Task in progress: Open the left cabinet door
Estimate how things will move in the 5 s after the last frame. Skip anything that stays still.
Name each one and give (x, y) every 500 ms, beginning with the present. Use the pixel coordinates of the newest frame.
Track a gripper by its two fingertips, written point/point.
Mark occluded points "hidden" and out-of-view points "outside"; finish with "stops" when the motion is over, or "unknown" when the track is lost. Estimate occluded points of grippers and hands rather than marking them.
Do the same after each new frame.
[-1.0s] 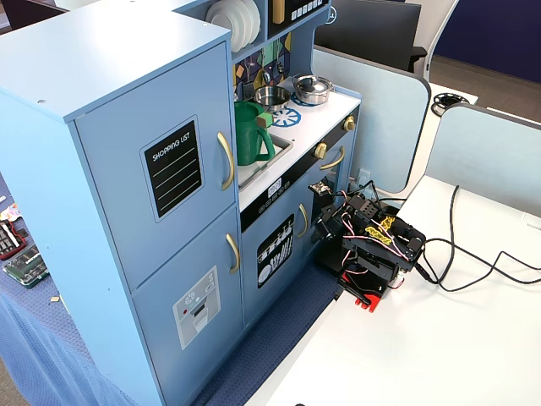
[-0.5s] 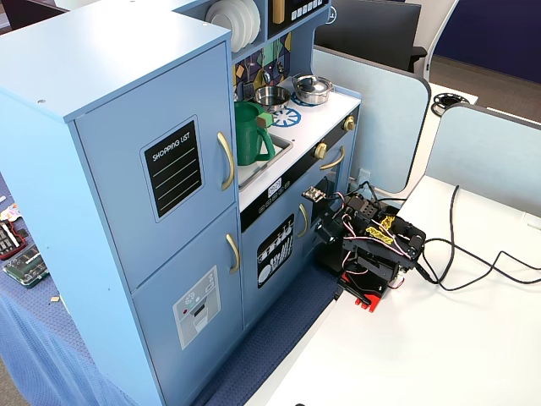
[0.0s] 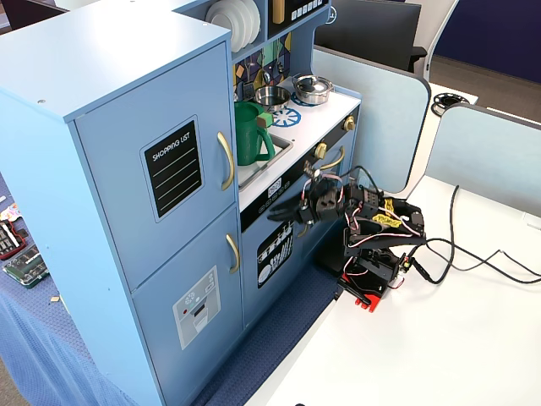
blue cabinet door with shopping list: (167, 162) (167, 162) (169, 162) (178, 167) (185, 172) (183, 171) (187, 175) (195, 185) (198, 192) stops
black robot gripper: (268, 211)/(267, 217) (247, 158)/(243, 173) (234, 163)/(233, 180) (237, 172)/(240, 191) (259, 177)/(265, 195) (266, 161)/(267, 176) (261, 172)/(262, 187) (265, 197)/(270, 214) (274, 206)/(280, 224) (276, 213)/(279, 222) (312, 238)/(314, 242)

